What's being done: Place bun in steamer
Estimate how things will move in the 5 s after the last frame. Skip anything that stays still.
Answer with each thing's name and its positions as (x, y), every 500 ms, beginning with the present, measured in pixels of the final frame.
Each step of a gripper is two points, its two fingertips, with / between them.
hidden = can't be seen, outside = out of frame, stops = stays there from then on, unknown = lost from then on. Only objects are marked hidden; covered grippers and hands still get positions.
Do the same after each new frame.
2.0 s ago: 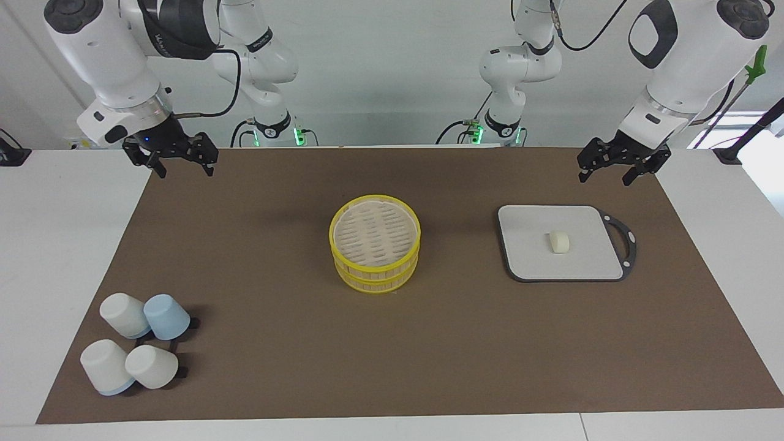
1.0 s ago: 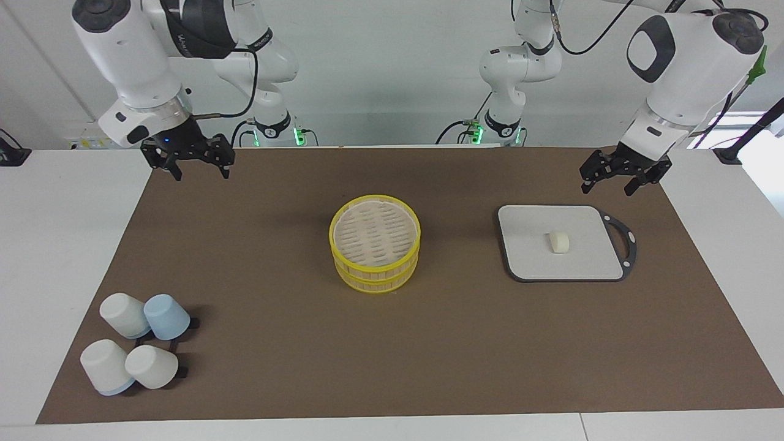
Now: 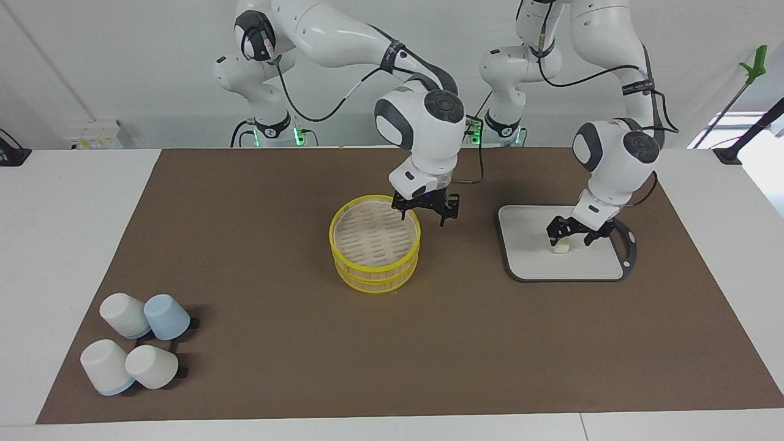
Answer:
yellow-rimmed steamer lid: (375, 236) (375, 236) (375, 236) (351, 239) (302, 244) (153, 265) (136, 267) (138, 268) (142, 270) (217, 247) (308, 231)
small white bun: (559, 241) (559, 241) (561, 242) (560, 243) (555, 240) (448, 232) (392, 235) (379, 240) (374, 241) stops
robot's left gripper: (554, 245)/(585, 244) (549, 248)/(577, 247) (553, 249)/(566, 248) (559, 247)/(571, 247) (539, 246)/(551, 244) (436, 237)/(449, 234) (373, 245)/(385, 242) (369, 248)/(381, 245) (361, 250)/(390, 243) (425, 244)/(457, 230) (497, 229)/(532, 215)
robot's right gripper: (404, 218)/(439, 224) (402, 231)/(437, 234) (400, 236)/(428, 239) (411, 234)/(415, 234) (327, 238)/(331, 238) (196, 252)/(201, 251) (192, 252)/(196, 251) (193, 251)/(197, 251) (197, 254)/(202, 254) (261, 244)/(265, 245) (374, 225)/(378, 226)

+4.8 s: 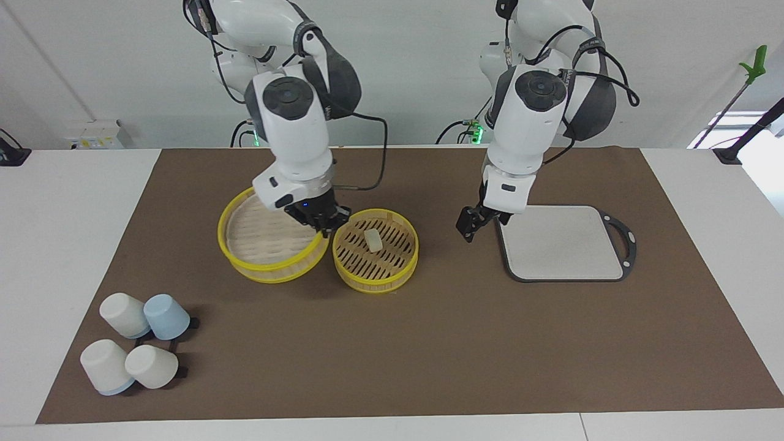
yellow-rimmed steamer lid: (274, 233) (344, 230) (374, 232) stops
robot's left gripper: (468, 240)/(501, 224) (554, 206)/(591, 195) (578, 192)/(617, 186) (584, 191)/(623, 187) (580, 191)/(619, 188) (578, 191)/(617, 187) (577, 190)/(615, 187) (577, 189)/(616, 186) (577, 189)/(616, 186) (577, 189)/(616, 185) (582, 186)/(621, 182)
robot's right gripper: (320, 235)/(324, 236) (403, 228)/(406, 229) (415, 242)/(418, 243) (416, 242)/(419, 244) (407, 250)/(411, 251) (410, 249)/(413, 250) (414, 249)/(417, 250) (414, 250)/(418, 251) (408, 246)/(422, 250) (330, 215)/(371, 220) (230, 197)/(275, 195)

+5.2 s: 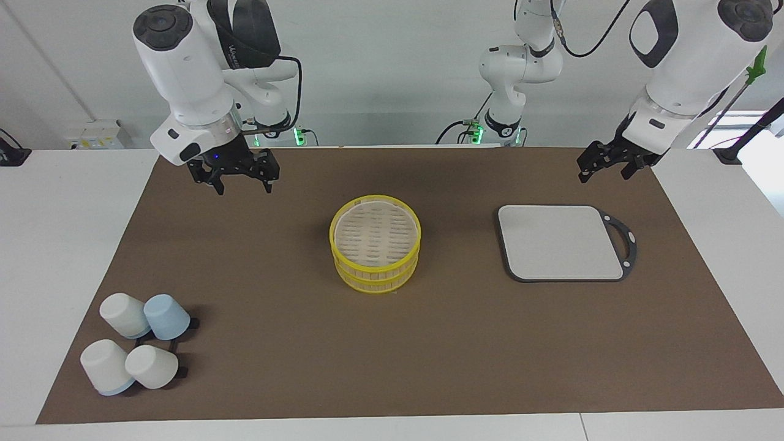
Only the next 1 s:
robot's left gripper: (585, 171)/(625, 168) (591, 156)/(629, 152) (589, 158)/(627, 155)
robot's right gripper: (218, 188)/(261, 186) (185, 185)/(229, 181) (179, 180)/(223, 177)

